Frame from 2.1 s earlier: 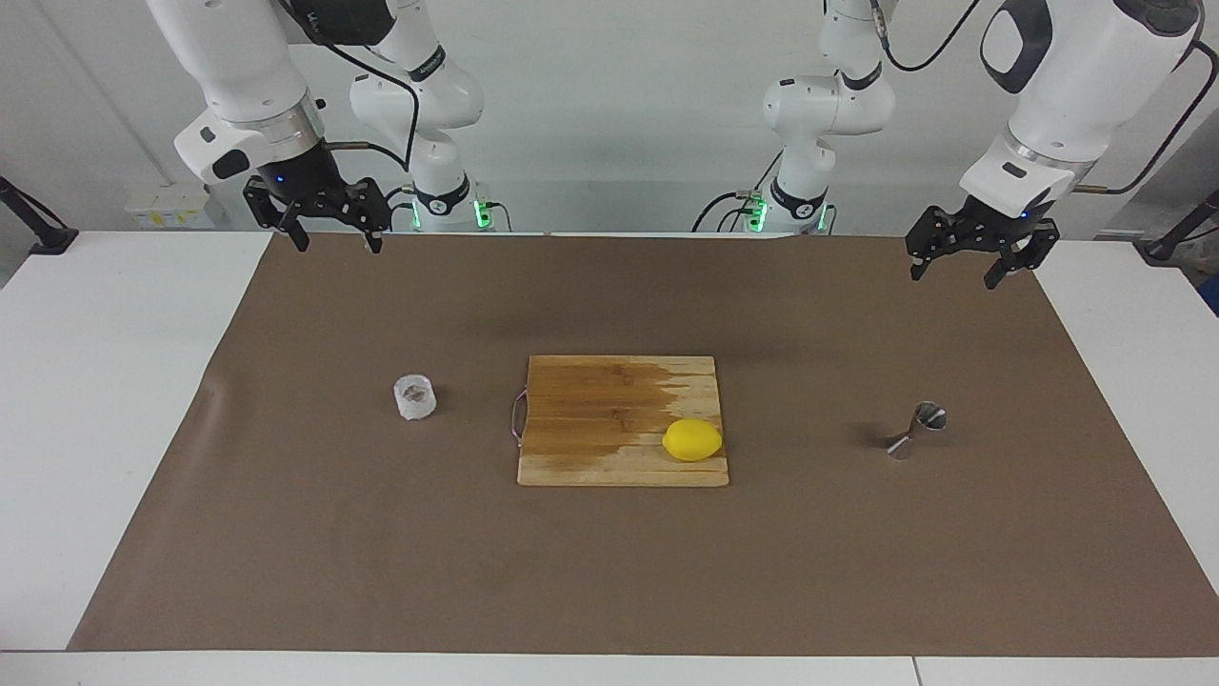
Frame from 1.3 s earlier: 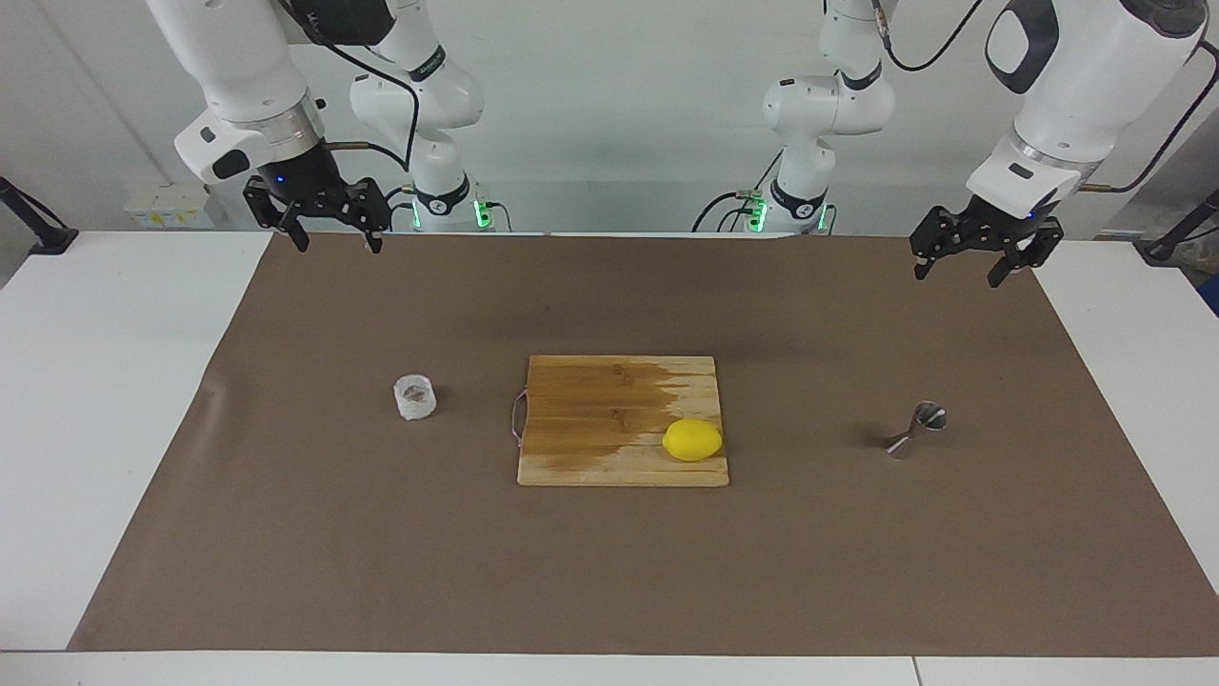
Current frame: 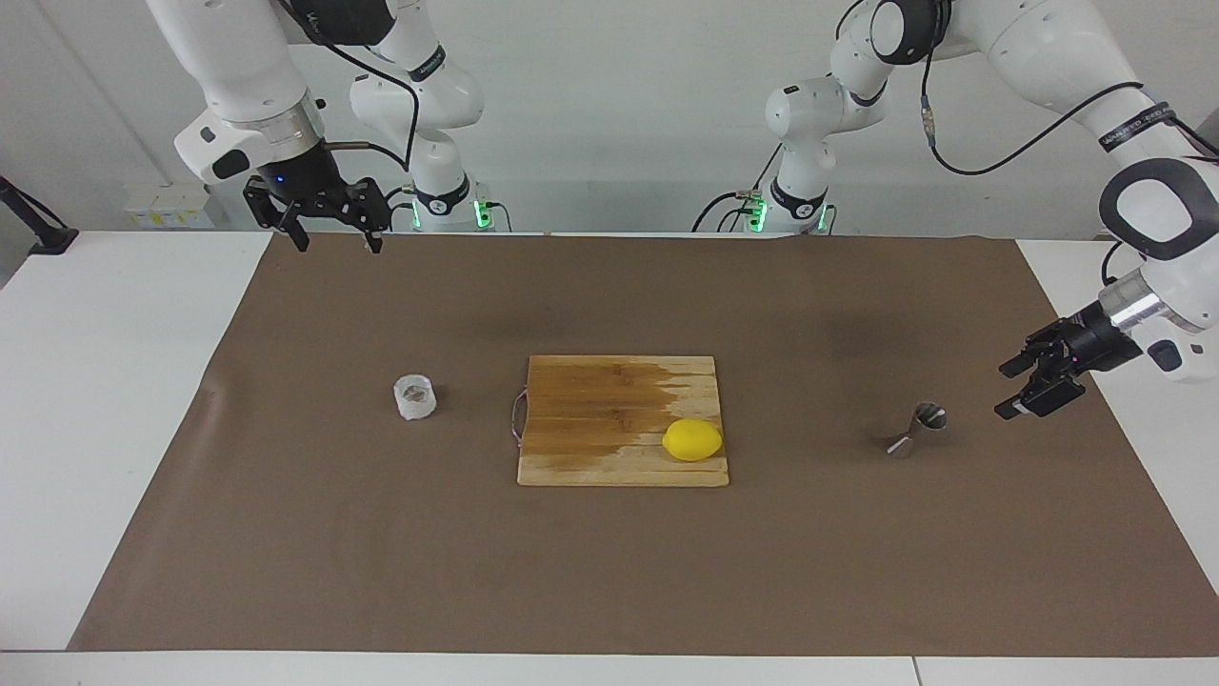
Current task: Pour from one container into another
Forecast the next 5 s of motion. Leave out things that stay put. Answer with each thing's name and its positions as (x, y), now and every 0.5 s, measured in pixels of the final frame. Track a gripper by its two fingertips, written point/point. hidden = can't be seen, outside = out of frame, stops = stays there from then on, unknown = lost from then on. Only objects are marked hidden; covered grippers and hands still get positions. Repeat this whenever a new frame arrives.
metal jigger: (916, 431) (916, 431) (916, 431) (916, 431) (916, 431) (917, 431) (915, 432) (894, 422) (851, 411) (763, 387) (682, 378)
robot's left gripper: (1005, 412)/(1008, 374) (1014, 451)/(999, 406) (965, 440)/(939, 395) (945, 455)/(911, 410) (937, 461)/(902, 416) (923, 456)/(905, 434) (925, 446)/(916, 435) (903, 433)/(895, 424) (857, 424)/(850, 415) (768, 402)/(763, 392) (688, 391)/(684, 382)

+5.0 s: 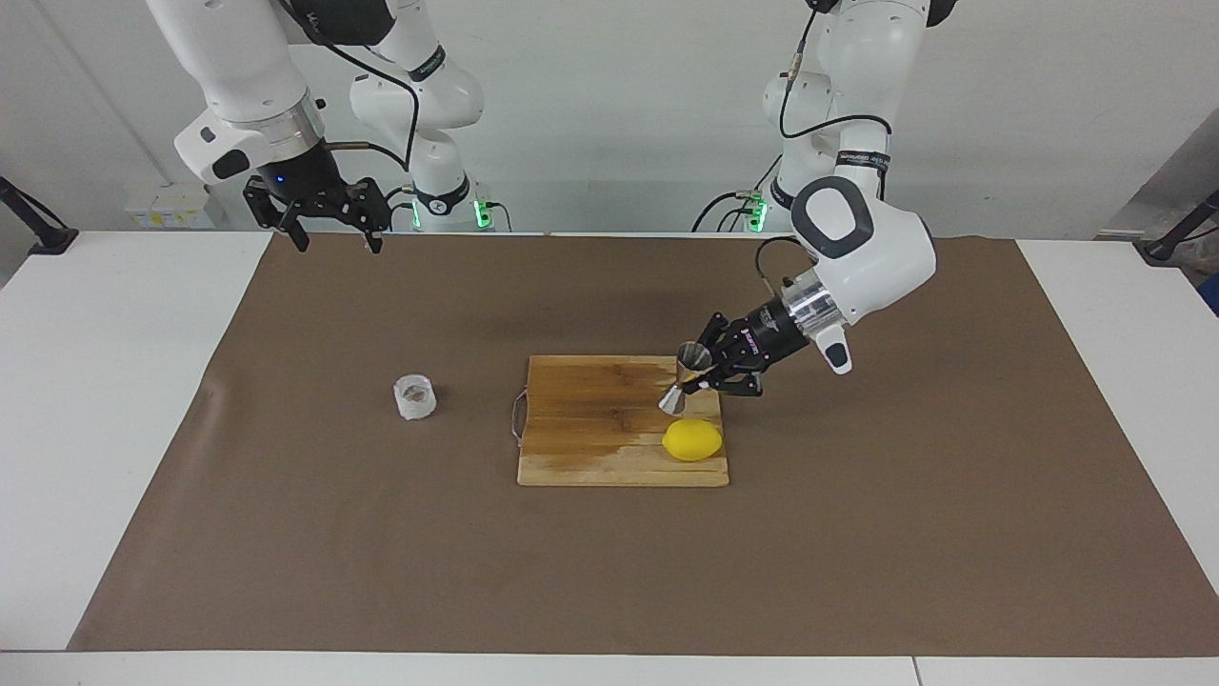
metal jigger: (684, 377) (636, 391) (626, 402) (617, 406) (605, 399) stops
robot's left gripper: (689, 392)/(685, 382) (642, 405)/(638, 395) (632, 417)/(629, 407) (621, 416)/(617, 407) (610, 413)/(607, 404) (615, 421)/(606, 396) (633, 424)/(617, 379) (676, 415)/(667, 375) (722, 415)/(725, 379) (764, 409)/(788, 381) (851, 362)/(904, 354)
robot's right gripper: (307, 246)/(375, 247) (307, 246)/(375, 247) (307, 246)/(375, 247) (307, 246)/(375, 247) (307, 246)/(375, 247) (307, 246)/(375, 247) (307, 246)/(375, 247) (313, 243)/(381, 244) (325, 258)/(390, 231) (333, 327)/(374, 280) (372, 383)/(389, 332)

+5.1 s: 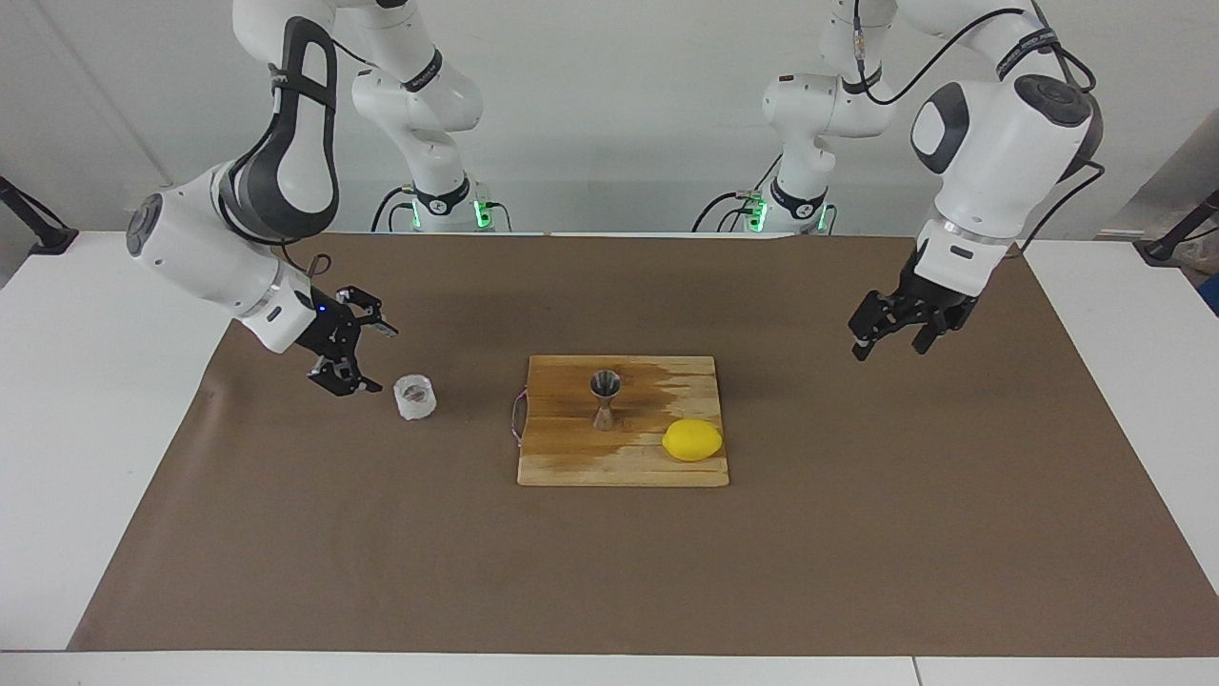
small translucent white cup: (413, 396) (413, 396) (413, 396) (417, 394) (441, 392) (501, 384) (554, 373) (575, 367) stops
robot's left gripper: (864, 355)/(919, 349) (946, 313)/(1013, 315) (947, 298)/(1014, 302) (936, 290)/(1002, 295) stops
robot's right gripper: (379, 388)/(394, 337) (405, 397)/(413, 350) (418, 413)/(426, 368) (424, 414)/(430, 381) (437, 413)/(441, 389) (517, 405)/(522, 377) (567, 389)/(574, 362) (572, 391)/(579, 364) stops

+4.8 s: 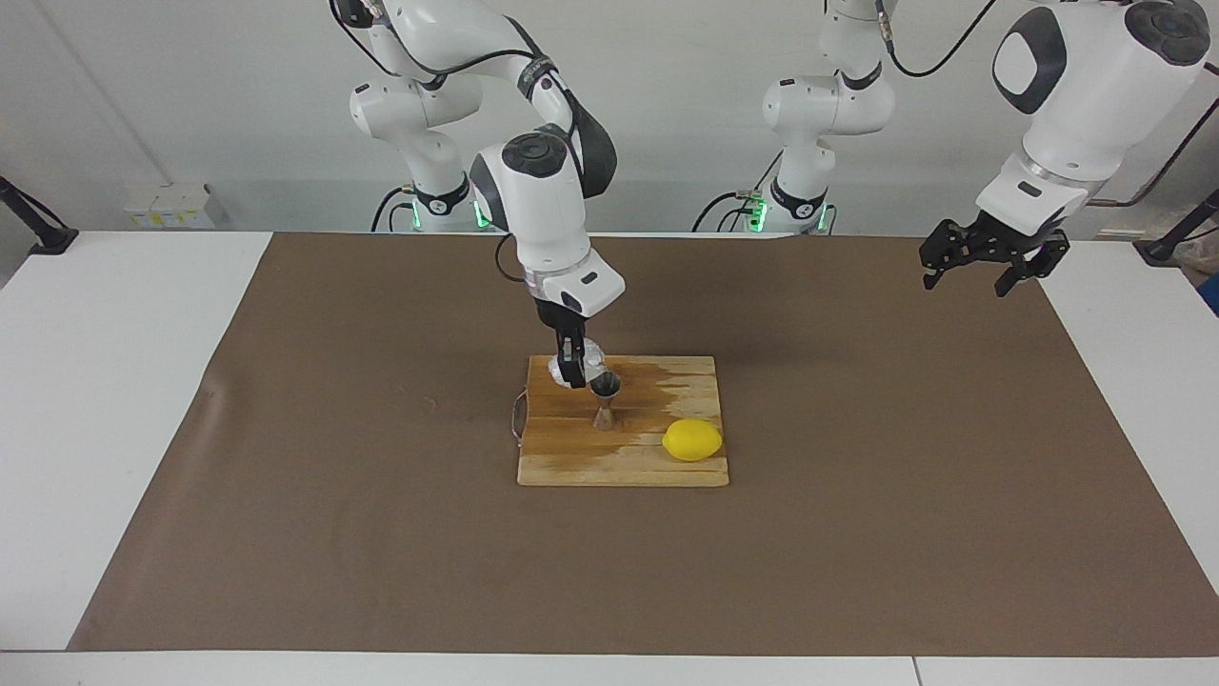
small translucent white cup: (577, 364) (579, 366) (577, 368) (578, 369) (581, 368) (569, 369) (539, 373) (491, 378) (441, 385) (428, 390) (429, 391)
robot's right gripper: (579, 385)/(580, 362) (581, 385)/(581, 363) (580, 386)/(578, 365) (581, 388)/(578, 367) (582, 387)/(580, 366) (581, 392)/(579, 369) (561, 392)/(562, 368) (497, 406)/(501, 382) (439, 395)/(443, 373) (438, 410)/(443, 382) (406, 398)/(415, 353)

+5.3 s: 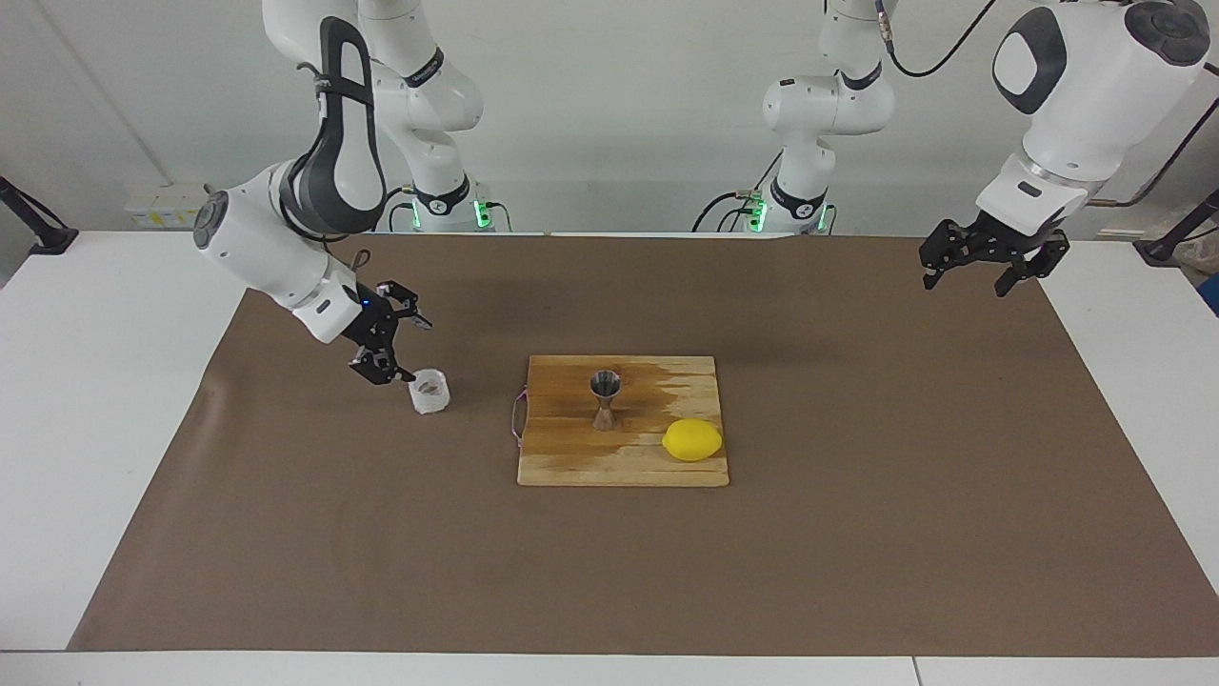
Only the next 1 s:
robot's right gripper: (413, 378)/(428, 330) (405, 372)/(443, 333) (372, 353)/(426, 338)

